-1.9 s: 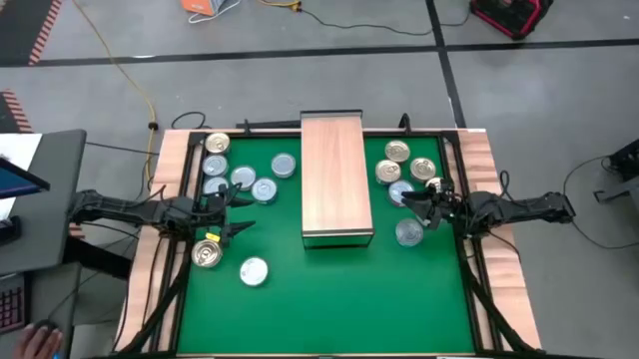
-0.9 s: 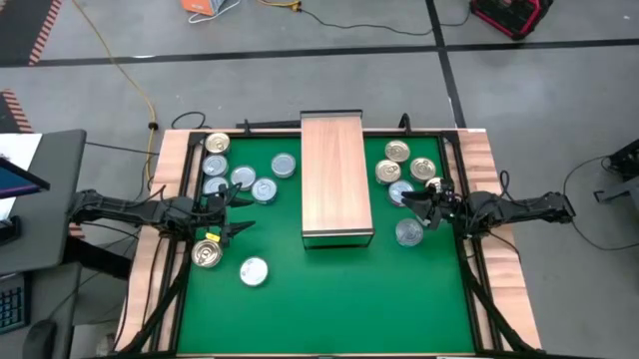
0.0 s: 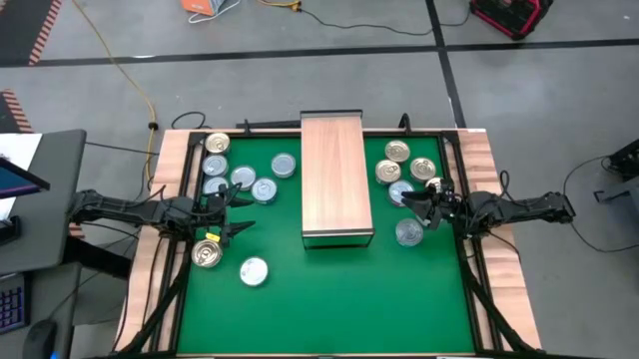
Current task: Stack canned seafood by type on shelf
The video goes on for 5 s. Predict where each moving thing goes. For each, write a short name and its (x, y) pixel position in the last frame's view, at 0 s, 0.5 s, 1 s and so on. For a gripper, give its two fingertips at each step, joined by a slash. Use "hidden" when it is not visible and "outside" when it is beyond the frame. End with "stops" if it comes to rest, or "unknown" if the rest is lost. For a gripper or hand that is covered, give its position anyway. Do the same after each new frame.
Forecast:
robot's left gripper: (255, 206)/(256, 224) (255, 203)/(257, 218) (254, 202)/(257, 217) (243, 192)/(240, 211) (261, 202)/(256, 222) (273, 216)/(274, 238) (274, 217)/(278, 238) (276, 232)/(276, 254) (250, 270)/(245, 291) (251, 266)/(251, 286) (258, 261)/(259, 281)
robot's right gripper: (402, 200)/(402, 193) (402, 199)/(402, 193) (401, 201)/(402, 192) (406, 221)/(403, 209) (402, 234)/(400, 220) (401, 245)/(404, 234) (412, 251)/(414, 244) (403, 259)/(406, 252) (351, 288)/(351, 279) (348, 280)/(350, 273) (400, 247)/(404, 241)

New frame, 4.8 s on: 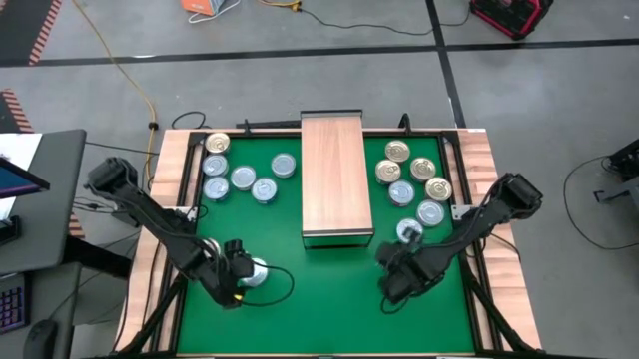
blue-label seafood can: (409, 232) (409, 232) (409, 232) (411, 241) (412, 250) (414, 249) hidden (417, 244) hidden (412, 246) (399, 216)
robot's left gripper: (254, 267)/(254, 287) (268, 262)/(268, 283) (269, 262)/(267, 284) (269, 263)/(267, 284) (269, 263)/(267, 285) (269, 262)/(268, 284) (269, 262)/(268, 283) (268, 266)/(266, 287) stops
robot's right gripper: (389, 255)/(392, 249) (405, 243)/(409, 237) (411, 238)/(417, 232) (410, 252)/(415, 248) (414, 259)/(419, 255) (410, 263)/(414, 255) (409, 252)/(416, 227) (410, 254)/(417, 231) (420, 260)/(425, 238) (418, 255)/(421, 246) (414, 230)/(417, 221)

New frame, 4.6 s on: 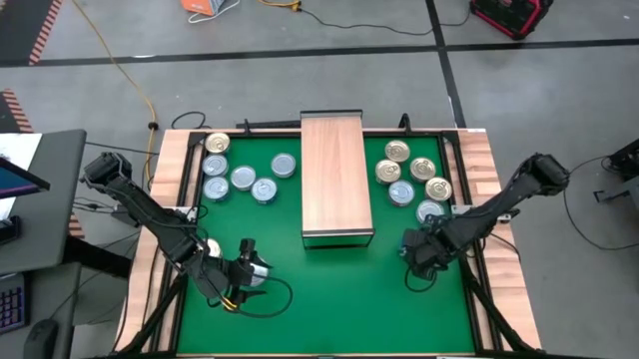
blue-label seafood can: (412, 246) (396, 208) (379, 171) (355, 162) (346, 158) (346, 157) (342, 153) (336, 147) (334, 143) stops
robot's left gripper: (273, 270)/(267, 292) (273, 263)/(268, 285) (267, 214)/(271, 237) (275, 194)/(280, 216) (276, 186)/(283, 209) (276, 190)/(282, 212) (275, 188)/(282, 209) (274, 186)/(282, 207) (273, 183)/(281, 205) (282, 210)/(282, 233) (282, 208)/(283, 232)
robot's right gripper: (418, 255)/(421, 245) (410, 219)/(414, 211) (380, 177)/(385, 173) (356, 165)/(361, 164) (353, 157)/(362, 156) (360, 168)/(369, 152) (351, 172)/(360, 156) (344, 157)/(355, 142) (343, 148)/(354, 134) (382, 173)/(393, 158) (401, 200)/(414, 187)

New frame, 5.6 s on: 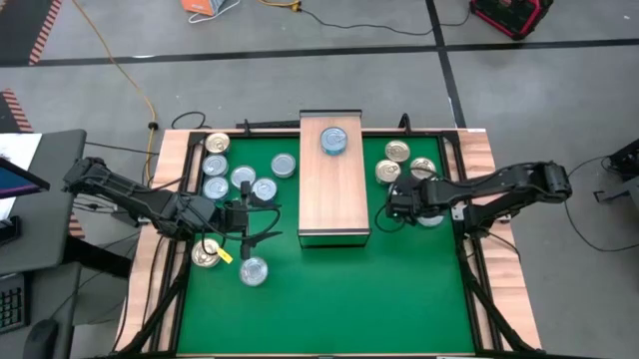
red-label seafood can: (400, 193) (397, 211) (394, 229) (393, 237) (393, 237) (401, 249) (409, 242) (414, 237) (412, 241) (412, 241) (398, 239)
robot's right gripper: (401, 197)/(416, 187) (400, 213)/(413, 201) (396, 239)/(407, 225) (394, 249)/(408, 237) (402, 243)/(415, 238) (413, 241)/(413, 241) (420, 239)/(421, 239) (427, 237)/(428, 237) (409, 242)/(410, 241) (444, 250)/(446, 248) (408, 256)/(409, 253)

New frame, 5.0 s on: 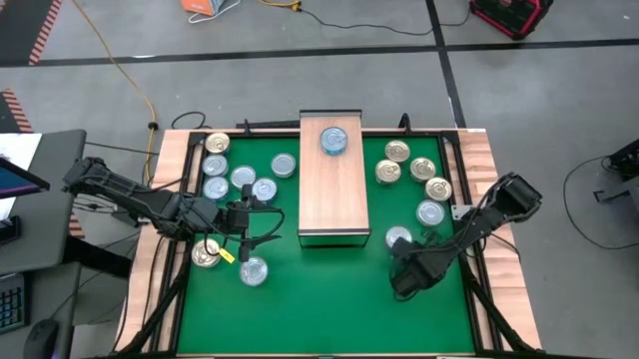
red-label seafood can: (398, 239) (398, 239) (398, 238) (398, 240) (394, 246) (387, 230) (387, 232) (388, 232) (394, 245) (389, 246) (386, 246)
robot's right gripper: (408, 256)/(409, 253) (399, 265)/(400, 262) (397, 258)/(401, 243) (401, 254)/(402, 250) (404, 264)/(404, 263) (396, 262)/(397, 259) (385, 244)/(392, 236) (387, 246)/(392, 240) (393, 254)/(398, 249) (394, 256)/(398, 250) (386, 263)/(391, 249)

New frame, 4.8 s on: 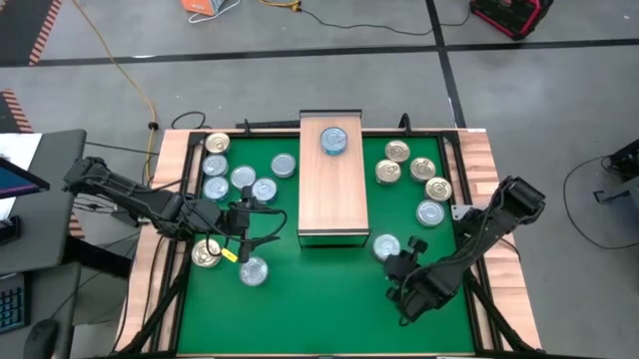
red-label seafood can: (386, 247) (386, 243) (383, 248) (381, 255) (378, 263) (377, 264) (377, 264) (377, 264) (377, 264) (380, 263) (385, 260)
robot's right gripper: (387, 265)/(391, 257) (391, 252)/(398, 238) (395, 248)/(401, 240) (402, 259)/(406, 253) (380, 272)/(383, 265) (391, 260)/(395, 253) (393, 262)/(397, 257) (392, 258)/(394, 252) (387, 261)/(390, 256) (394, 250)/(394, 250) (403, 238)/(404, 237)

